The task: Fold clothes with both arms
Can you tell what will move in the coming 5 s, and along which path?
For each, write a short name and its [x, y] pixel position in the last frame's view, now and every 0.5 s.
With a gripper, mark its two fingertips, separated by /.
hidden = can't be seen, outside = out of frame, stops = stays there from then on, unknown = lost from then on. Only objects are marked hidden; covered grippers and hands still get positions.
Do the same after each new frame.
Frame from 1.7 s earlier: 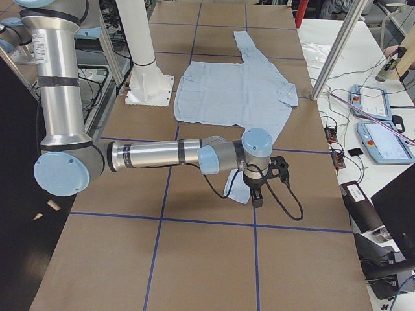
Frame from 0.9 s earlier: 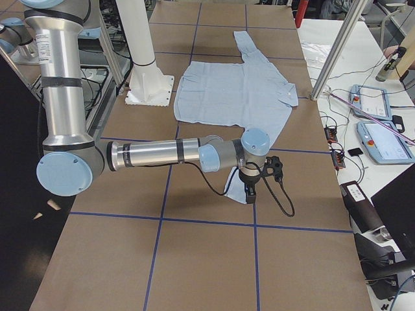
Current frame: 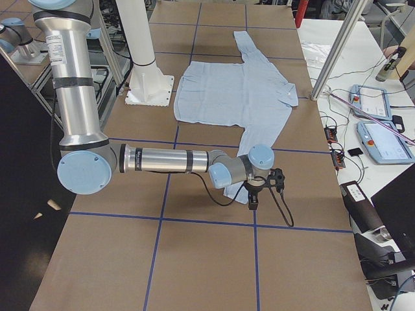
robot's right gripper: [249, 186]/[250, 206] [249, 190]/[251, 209] [248, 187]/[249, 206] [246, 187]/[247, 206] [244, 188]/[245, 206] [244, 190]/[245, 207] [244, 191]/[245, 206] [244, 193]/[245, 208] [244, 196]/[244, 207] [244, 199]/[244, 203] [249, 186]/[249, 186]

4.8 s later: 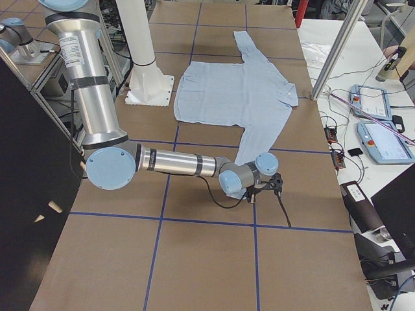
light blue shirt: [241, 101] [240, 101] [240, 99] [240, 98] [239, 96] [237, 93] stops
robot's left gripper: outside/[237, 1] outside/[237, 1] outside/[237, 1] outside/[237, 1] outside/[237, 1] outside/[238, 1] outside/[238, 1] outside/[242, 1] [249, 9]/[247, 14] [249, 19]/[247, 23] [244, 23]/[243, 27]
robot's right gripper: [247, 196]/[247, 196] [250, 173]/[250, 173] [248, 139]/[248, 139] [251, 105]/[251, 105] [262, 76]/[262, 76] [259, 61]/[259, 61] [256, 60]/[256, 60] [256, 54]/[253, 62] [255, 55]/[250, 68] [254, 67]/[249, 81] [257, 80]/[251, 94]

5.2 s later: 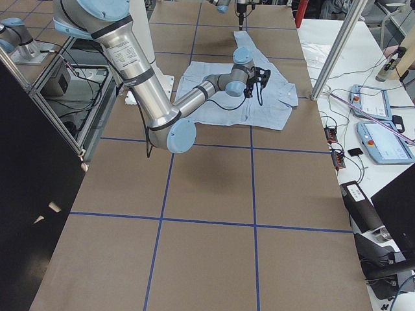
robot's left gripper: [241, 26]/[241, 30] [236, 29]/[236, 32] [233, 29]/[233, 32] [234, 29]/[234, 33] [234, 31]/[234, 33] [234, 32]/[234, 33] [236, 32]/[236, 32] [254, 36]/[254, 36] [262, 62]/[262, 62] [260, 83]/[260, 83] [254, 89]/[254, 89]
robot's right gripper: [257, 82]/[251, 96] [257, 84]/[251, 98] [258, 85]/[252, 99] [259, 87]/[253, 101] [259, 87]/[253, 102] [259, 87]/[252, 102] [260, 87]/[253, 101] [263, 93]/[256, 107] [264, 108]/[257, 122] [264, 118]/[258, 133] [265, 118]/[259, 133]

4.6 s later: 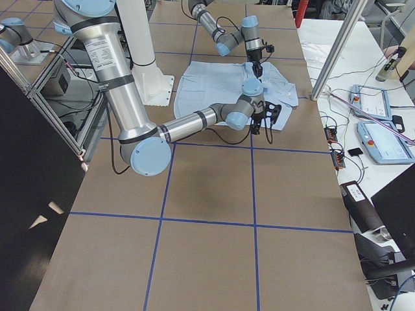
robot's left gripper: [258, 85]/[258, 85] [253, 91]/[253, 91] [251, 93]/[251, 93] [248, 90]/[251, 92] [238, 72]/[239, 74] [230, 57]/[229, 59] [225, 54]/[225, 56] [218, 51]/[218, 53] stops
robot's right gripper: [264, 118]/[258, 133] [265, 118]/[259, 133] [266, 119]/[260, 134] [265, 117]/[259, 132] [242, 109]/[235, 123] [206, 99]/[198, 110] [186, 104]/[177, 114] [184, 110]/[175, 119] [184, 113]/[175, 122] [184, 116]/[177, 122] [181, 119]/[180, 120]

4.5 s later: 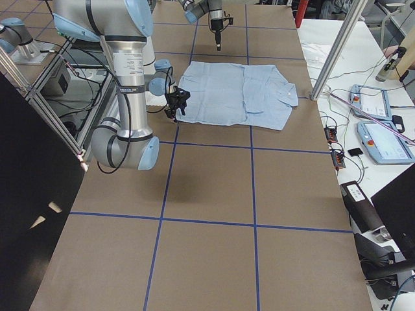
robot's left gripper: [220, 49]/[219, 51] [220, 49]/[219, 51] [219, 48]/[219, 50] [204, 52]/[206, 56] [194, 58]/[196, 64] [192, 60]/[194, 65] [192, 60]/[194, 65] stops
robot's right gripper: [184, 116]/[176, 122] [181, 119]/[180, 120] [180, 116]/[180, 116] stops

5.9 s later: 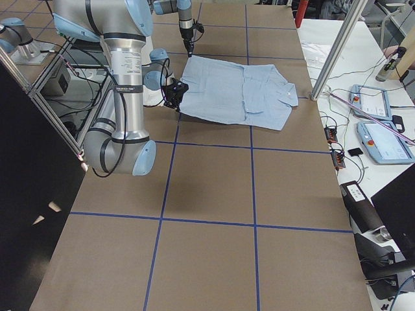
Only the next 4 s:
light blue shirt: [235, 93] [236, 92] [237, 92] [241, 92] [246, 93] [251, 94] [255, 95] [258, 95] [259, 96]
robot's left gripper: [189, 54]/[189, 54] [188, 51]/[188, 51] [196, 49]/[196, 49] [217, 40]/[218, 40] [228, 39]/[228, 39] [244, 46]/[244, 46] [252, 52]/[252, 52] [260, 55]/[260, 55] [267, 58]/[267, 58]
robot's right gripper: [178, 111]/[178, 111] [177, 108]/[177, 108] [189, 99]/[189, 99] [209, 93]/[209, 93] [226, 95]/[226, 95] [243, 100]/[243, 100] [262, 110]/[261, 110] [271, 112]/[271, 112] [275, 116]/[275, 116]

